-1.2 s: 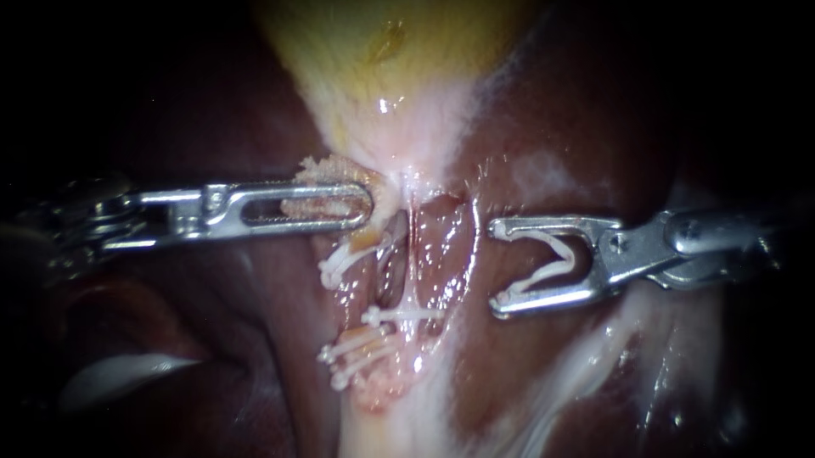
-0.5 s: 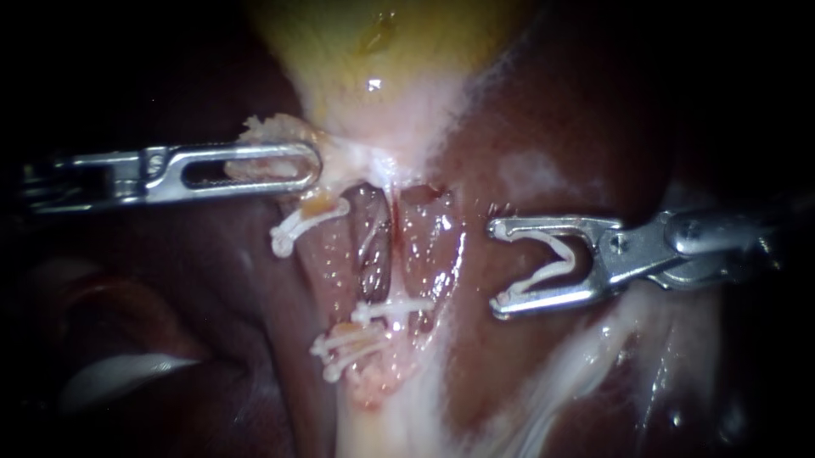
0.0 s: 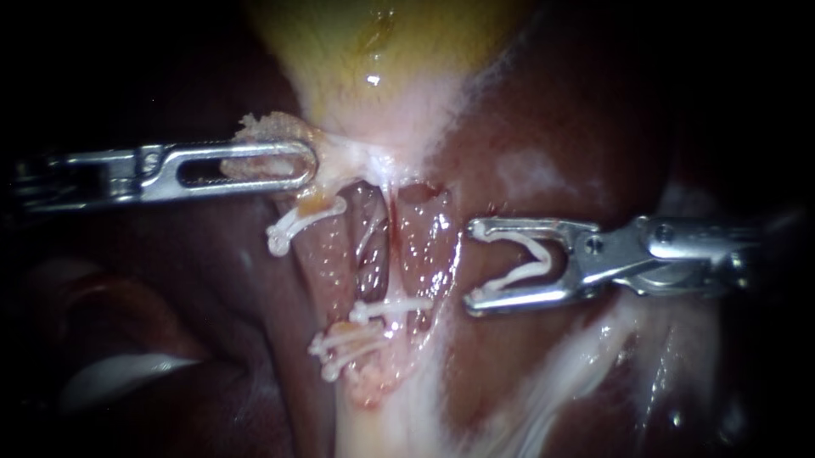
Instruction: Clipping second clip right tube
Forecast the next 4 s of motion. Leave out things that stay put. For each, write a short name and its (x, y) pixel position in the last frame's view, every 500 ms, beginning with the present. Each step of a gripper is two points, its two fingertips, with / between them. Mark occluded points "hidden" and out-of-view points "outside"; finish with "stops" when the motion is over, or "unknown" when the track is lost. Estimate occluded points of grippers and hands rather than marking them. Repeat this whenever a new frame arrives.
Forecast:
white surgical clip: (511, 263) (453, 267) (423, 278) (392, 289) (389, 294) (388, 300) (387, 305) (389, 306) (400, 303)
right gripper: (467, 228)/(466, 304) (416, 240)/(407, 303) (386, 252)/(380, 314) (355, 263)/(353, 324) (351, 271)/(350, 332) (349, 277)/(350, 340) (345, 286)/(347, 342) (341, 301)/(339, 325) (348, 303)/(349, 321)

